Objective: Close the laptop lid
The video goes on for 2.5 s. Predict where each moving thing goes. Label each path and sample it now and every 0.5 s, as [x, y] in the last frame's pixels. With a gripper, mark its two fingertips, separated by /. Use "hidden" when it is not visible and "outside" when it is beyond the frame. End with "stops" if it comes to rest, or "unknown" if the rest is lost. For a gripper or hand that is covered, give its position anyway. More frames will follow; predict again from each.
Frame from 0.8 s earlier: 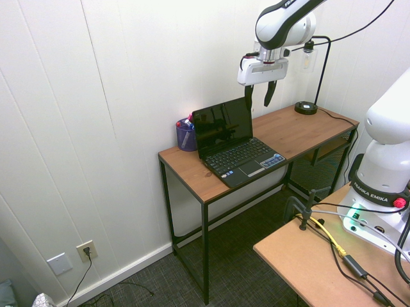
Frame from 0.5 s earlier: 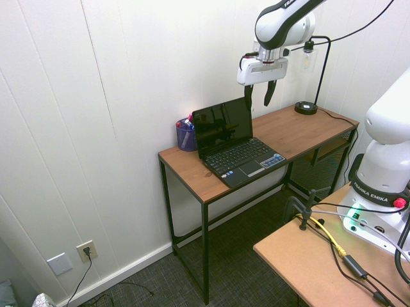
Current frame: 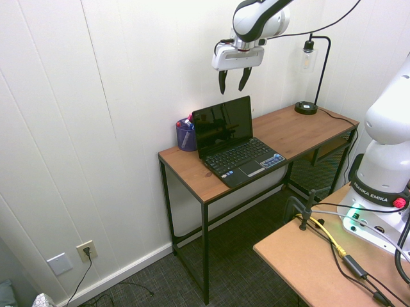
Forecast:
black laptop: [234, 142] [234, 142] [234, 142] [234, 142] [236, 144] [240, 149]
robot gripper: [222, 93]/[240, 90] [219, 100]/[231, 98] [215, 107]/[223, 105] [217, 112]/[221, 111] [224, 118]/[227, 118] [235, 129]/[238, 128]

